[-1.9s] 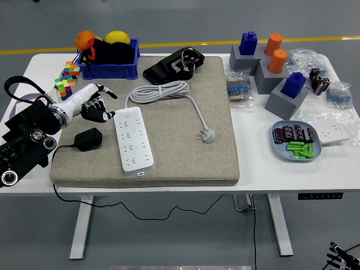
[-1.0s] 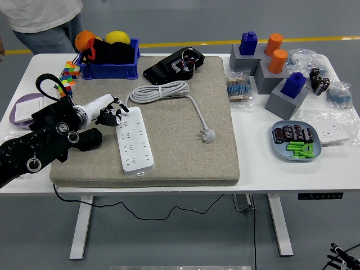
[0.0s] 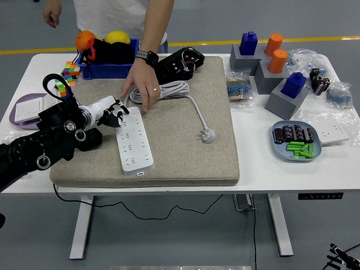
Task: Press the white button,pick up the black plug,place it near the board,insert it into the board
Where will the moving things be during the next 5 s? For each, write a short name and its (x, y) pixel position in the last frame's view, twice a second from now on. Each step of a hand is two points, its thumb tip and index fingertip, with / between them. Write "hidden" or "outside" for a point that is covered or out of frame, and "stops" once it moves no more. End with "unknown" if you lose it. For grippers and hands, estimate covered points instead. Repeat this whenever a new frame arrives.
black plug adapter: (88, 140) (87, 140) (88, 140) (88, 140) (88, 140) (88, 140) (88, 140) (90, 140) (93, 135) (106, 129) (116, 130)
left robot hand: (120, 113)/(128, 113) (117, 114)/(125, 115) (123, 96)/(132, 95) (113, 89)/(122, 86) (100, 117)/(99, 101) (86, 143)/(85, 129) (86, 148)/(84, 133) (91, 147)/(88, 131) (94, 142)/(91, 126) (107, 135)/(105, 119) (118, 138)/(116, 119)
human hand (no watch) on the left: (57, 24)/(55, 28) (80, 20)/(77, 24) (83, 25)/(81, 29) (86, 28)/(83, 31) (85, 28)/(82, 32) (81, 28)/(80, 31) (83, 28)/(82, 32) stops
human hand (with watch) on the right: (121, 97)/(145, 111) (121, 106)/(142, 120) stops

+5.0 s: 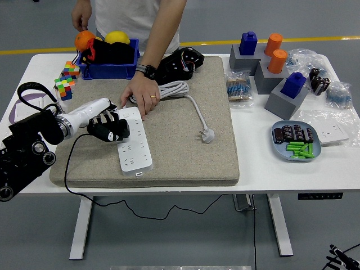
black plug adapter: (116, 130) (120, 127) (117, 129) (118, 131) (119, 133) (120, 132) (121, 132) (123, 132) (128, 133) stops
left robot hand: (118, 138)/(116, 119) (122, 135)/(122, 117) (120, 137)/(119, 118) (120, 139)/(120, 120) (121, 141)/(122, 122) (124, 140)/(125, 122) (125, 140)/(127, 121) (128, 139)/(129, 122) (130, 143)/(133, 118) (127, 147)/(130, 111) (126, 149)/(127, 114)

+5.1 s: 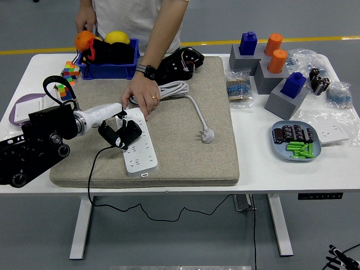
black plug adapter: (128, 134) (128, 132) (125, 130) (120, 133) stops
left robot hand: (127, 149)/(126, 115) (126, 146)/(124, 118) (121, 143)/(120, 123) (117, 147)/(115, 126) (118, 147)/(116, 127) (116, 147)/(115, 127) (117, 146)/(118, 125) (118, 141)/(121, 124) (119, 135)/(127, 123) (128, 121)/(128, 103) (130, 120)/(132, 110)
human hand (no watch) on the left: (90, 32)/(85, 36) (104, 37)/(98, 40) (125, 44)/(119, 47) (127, 44)/(121, 48) (127, 44)/(121, 48) (126, 44)/(120, 48) (116, 45)/(111, 48) (76, 18)/(74, 22) (94, 5)/(92, 8) (81, 14)/(79, 19) outside
human hand (with watch) on the right: (124, 107)/(147, 120) (124, 108)/(147, 120) (124, 108)/(147, 120) (124, 108)/(147, 120) (125, 108)/(147, 120) (124, 108)/(146, 120) (124, 108)/(146, 120) (124, 108)/(146, 120) (124, 107)/(146, 120) (125, 107)/(147, 120) (130, 61)/(155, 68)

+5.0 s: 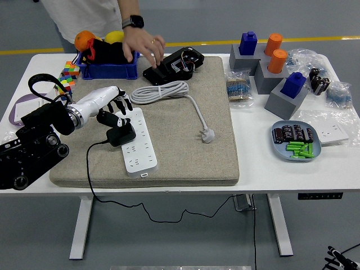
left robot hand: (130, 120)/(132, 110) (123, 125)/(129, 116) (129, 126)/(136, 118) (129, 99)/(132, 87) (76, 78)/(74, 67) (50, 79)/(44, 63) (43, 80)/(33, 59) (39, 84)/(29, 64) (37, 93)/(26, 73) (33, 100)/(23, 81) (25, 103)/(14, 86)
right robot hand: (329, 246)/(327, 252) (329, 246)/(327, 252) (328, 246)/(327, 252) (328, 247)/(327, 253) (331, 249)/(330, 255) (330, 245)/(328, 251) (328, 243)/(326, 249) (330, 242)/(328, 248) (328, 249)/(326, 254) (327, 254)/(326, 260) (325, 257)/(324, 263)
human hand (with watch) on the right: (130, 61)/(155, 68) outside outside outside (55, 5)/(61, 8) (8, 22)/(2, 25) outside outside outside outside outside

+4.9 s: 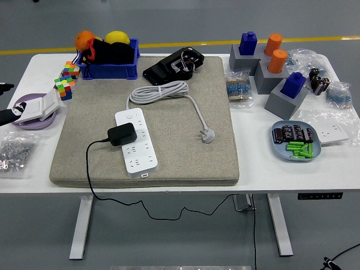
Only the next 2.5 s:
left robot hand: (25, 103)/(14, 86) (27, 104)/(16, 86) (35, 105)/(25, 88) (46, 106)/(37, 90) (48, 106)/(39, 89) (49, 103)/(40, 86)
right robot hand: (325, 258)/(323, 264) (326, 254)/(324, 260) (325, 257)/(324, 263) (327, 254)/(326, 260) (329, 252)/(328, 258) (328, 249)/(327, 255)

